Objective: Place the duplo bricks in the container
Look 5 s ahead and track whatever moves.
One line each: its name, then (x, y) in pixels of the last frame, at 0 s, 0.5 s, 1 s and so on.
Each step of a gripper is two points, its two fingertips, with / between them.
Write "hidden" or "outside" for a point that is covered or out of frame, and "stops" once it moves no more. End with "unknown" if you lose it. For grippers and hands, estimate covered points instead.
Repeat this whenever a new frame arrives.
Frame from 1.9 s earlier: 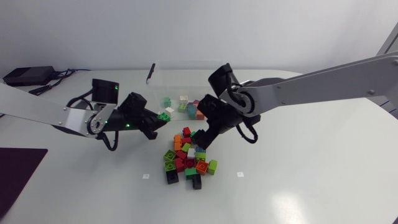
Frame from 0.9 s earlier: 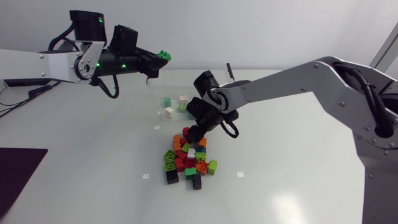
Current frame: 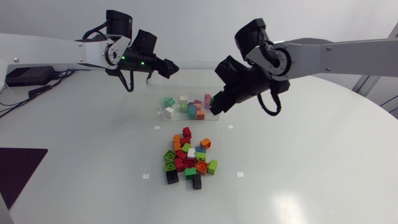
green duplo brick: (214, 101) (212, 94) (209, 86) (207, 79) (213, 114) stops
lime duplo brick: (170, 156) (170, 156) (170, 156) (170, 156) (170, 156) (170, 156) (170, 156) (170, 159) (163, 152) (167, 120) (168, 83)
robot's left gripper: (165, 65)/(180, 71) (148, 77)/(164, 90) (157, 125)/(166, 146) (156, 137)/(160, 160) (163, 134)/(161, 155) (169, 142)/(161, 160) (174, 147)/(167, 164) (171, 158)/(167, 169) (163, 152)/(161, 161) (166, 122)/(167, 131) (166, 86)/(171, 94)
robot's right gripper: (213, 110)/(217, 106) (214, 79)/(219, 75) (208, 71)/(213, 68) (200, 71)/(211, 66) (205, 82)/(222, 73) (222, 102)/(238, 91) (229, 117)/(245, 103) (223, 151)/(237, 133) (214, 172)/(225, 150) (212, 179)/(219, 157) (212, 176)/(216, 165)

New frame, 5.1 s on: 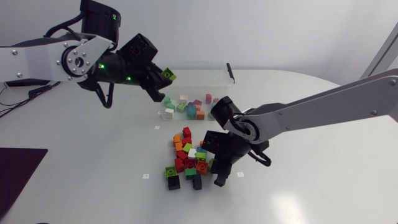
lime duplo brick: (168, 75) (173, 77) (176, 95) (177, 100) stops
lime duplo brick: (213, 166) (216, 150) (221, 117) (218, 81) (209, 67) (204, 79) (206, 105) (206, 105) (206, 105) hidden hidden
lime duplo brick: (171, 172) (171, 172) (171, 172) (171, 172) (171, 172) (171, 172) (171, 172) (171, 172) (168, 168) (159, 159) (149, 142)
robot's left gripper: (166, 78)/(172, 85) (170, 71)/(177, 76) (163, 64)/(180, 74) (137, 68)/(158, 84) (141, 109)/(153, 132) (154, 147)/(158, 175) (159, 161)/(161, 189) (165, 162)/(167, 189) (170, 169)/(171, 183) (163, 165)/(164, 175) (148, 141)/(150, 150)
robot's right gripper: (213, 175)/(215, 166) (217, 165)/(220, 156) (220, 125)/(224, 118) (216, 86)/(222, 80) (206, 73)/(212, 68) (199, 72)/(208, 67) (199, 74)/(218, 63) (208, 80)/(229, 67) (214, 116)/(233, 99) (210, 145)/(226, 128) (200, 145)/(216, 131)

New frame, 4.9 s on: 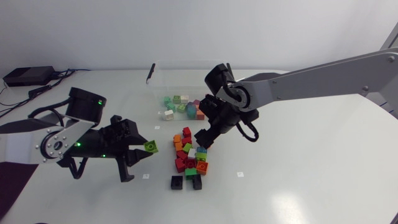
lime duplo brick: (150, 147) (147, 121) (153, 88) (160, 67) (168, 63) (175, 103) stops
orange duplo brick: (205, 144) (205, 144) (206, 143) (210, 141) (220, 121) (218, 85) (210, 69) (208, 94) (205, 110) stops
robot's left gripper: (150, 148)/(152, 158) (145, 122)/(149, 131) (152, 88)/(158, 95) (158, 72)/(165, 76) (165, 68)/(172, 72) (156, 70)/(174, 83) (156, 102)/(166, 124) (163, 124)/(167, 146) (172, 126)/(174, 147) (176, 130)/(176, 150) (179, 133)/(179, 147)
robot's right gripper: (201, 146)/(217, 132) (199, 149)/(215, 136) (203, 151)/(211, 144) (209, 144)/(215, 139) (217, 125)/(224, 121) (216, 88)/(223, 84) (208, 72)/(215, 69) (202, 69)/(210, 66) (197, 75)/(216, 67) (198, 96)/(218, 86) (189, 107)/(208, 95)

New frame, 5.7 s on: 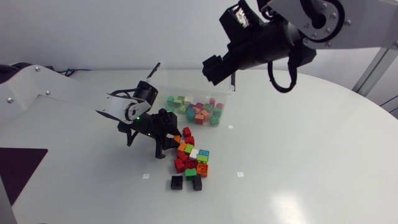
orange duplo brick: (177, 140) (174, 143) (170, 145) (166, 141) (158, 122) (145, 101) (136, 88) (146, 78) (157, 76) (167, 102) (168, 106)
red duplo brick: (187, 132) (187, 132) (187, 132) (187, 132) (187, 132) hidden (187, 132) hidden hidden hidden (209, 70)
robot's left gripper: (181, 139)/(181, 149) (180, 142)/(180, 150) (174, 145)/(174, 153) (173, 143)/(173, 151) (162, 122)/(165, 130) (148, 97)/(153, 104) (138, 84)/(144, 91) (139, 80)/(145, 86) (158, 68)/(164, 72) (165, 66)/(178, 74) (151, 59)/(170, 77)
robot's right gripper: (201, 77)/(223, 64) (207, 113)/(213, 109) (211, 106)/(215, 103) (203, 113)/(209, 109) (190, 136)/(200, 128) (181, 142)/(194, 133) (182, 140)/(191, 135) (186, 140)/(191, 137) (195, 112)/(201, 109) (208, 89)/(214, 87) (207, 72)/(213, 70)

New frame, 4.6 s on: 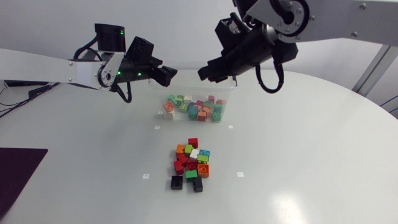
red duplo brick: hidden (209, 70) (198, 101) (199, 105) (199, 105) (199, 105) (199, 105) (199, 105) hidden hidden hidden
black duplo brick: (177, 182) (177, 182) (177, 182) (177, 182) (179, 185) (179, 185) (179, 187) (173, 165) (170, 153) (159, 145) (145, 138)
robot's left gripper: (163, 64)/(179, 74) (155, 76)/(171, 97) (167, 129)/(172, 157) (168, 160)/(166, 189) (174, 183)/(169, 208) (180, 178)/(176, 202) (180, 185)/(178, 195) (174, 165)/(174, 175) (170, 152)/(171, 164) (160, 142)/(162, 153) (142, 135)/(144, 145)
robot's right gripper: (209, 82)/(216, 79) (206, 74)/(211, 72) (199, 75)/(214, 71) (210, 56)/(232, 49) (225, 84)/(248, 74) (213, 138)/(232, 121) (209, 170)/(226, 151) (199, 177)/(218, 162) (194, 180)/(218, 170) (192, 187)/(213, 179) (192, 190)/(206, 185)

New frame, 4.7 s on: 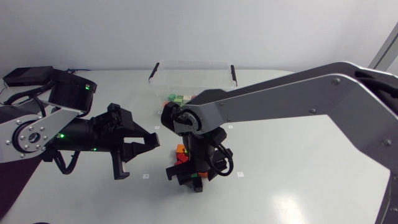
black duplo brick: (152, 141) (141, 136) (143, 123) (164, 96) (175, 71) (178, 98) (180, 113) stops
black duplo brick: (198, 184) (201, 184) (208, 170) (219, 133) (221, 98) (214, 79) (211, 85) (211, 106) (211, 110) stops
robot's left gripper: (152, 140)/(154, 151) (137, 134)/(139, 144) (137, 127)/(140, 136) (163, 96)/(167, 104) (174, 72)/(180, 78) (169, 61)/(184, 71) (155, 62)/(174, 80) (166, 125)/(174, 150) (170, 151)/(179, 174) (168, 161)/(178, 181) (171, 159)/(182, 177)
robot's right gripper: (191, 189)/(211, 182) (194, 190)/(205, 186) (208, 176)/(215, 174) (219, 138)/(226, 137) (219, 100)/(225, 100) (210, 79)/(216, 79) (206, 74)/(212, 74) (202, 72)/(218, 72) (218, 55)/(244, 56) (230, 83)/(257, 82) (226, 112)/(252, 109)

